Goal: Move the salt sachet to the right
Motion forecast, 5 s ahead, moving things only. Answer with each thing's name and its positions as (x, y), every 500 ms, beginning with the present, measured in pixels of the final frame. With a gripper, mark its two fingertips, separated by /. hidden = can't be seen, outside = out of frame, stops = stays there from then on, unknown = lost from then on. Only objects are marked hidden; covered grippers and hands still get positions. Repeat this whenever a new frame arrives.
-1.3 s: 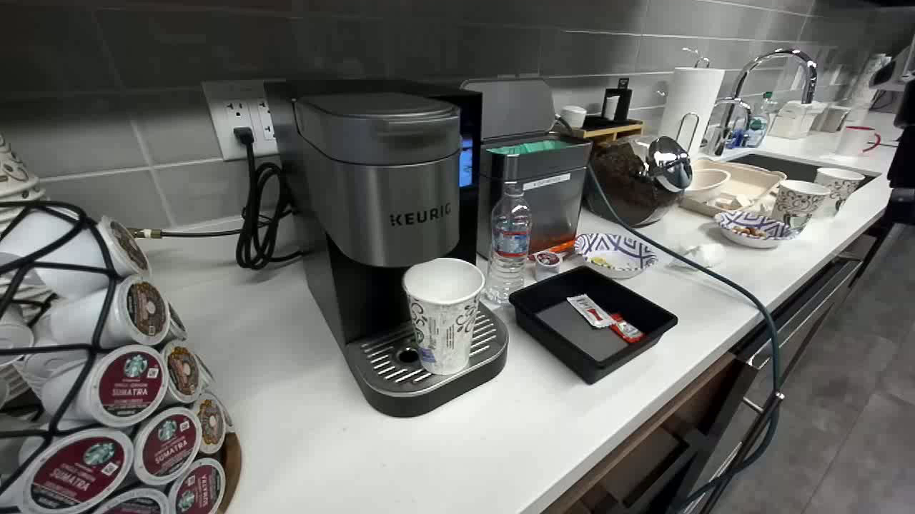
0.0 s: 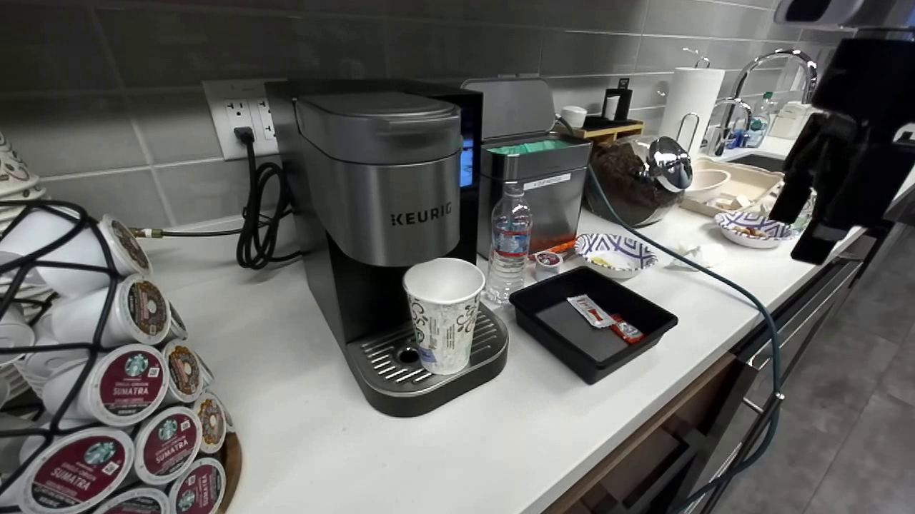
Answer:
white salt sachet: (589, 310) (589, 310) (589, 310) (589, 310) (589, 310) (589, 310) (589, 310) (589, 310) (586, 307) (583, 303) (571, 287)
gripper: (780, 220)/(803, 258) (768, 218)/(788, 257) (655, 250)/(671, 301) (623, 269)/(644, 320) (608, 291)/(624, 339) (603, 279)/(617, 326) (591, 287)/(603, 330) (594, 294)/(605, 331) (596, 305)/(601, 324) (598, 319)/(599, 320) (584, 276)/(585, 276)

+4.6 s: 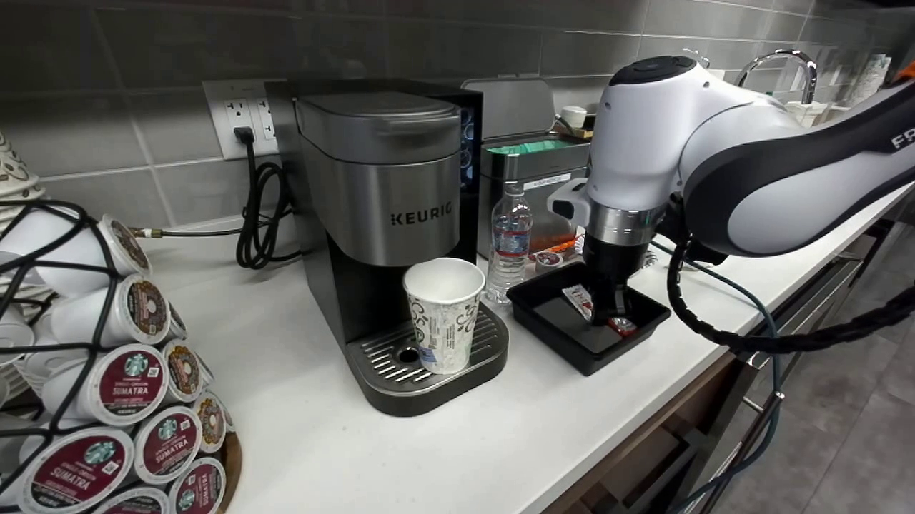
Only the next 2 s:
white salt sachet: (582, 303) (571, 280) (596, 216) (623, 212) (613, 260)
gripper: (598, 319)/(598, 319) (587, 257)/(587, 257) (615, 196)/(615, 197) (647, 182)/(647, 183) (647, 179)/(642, 191)

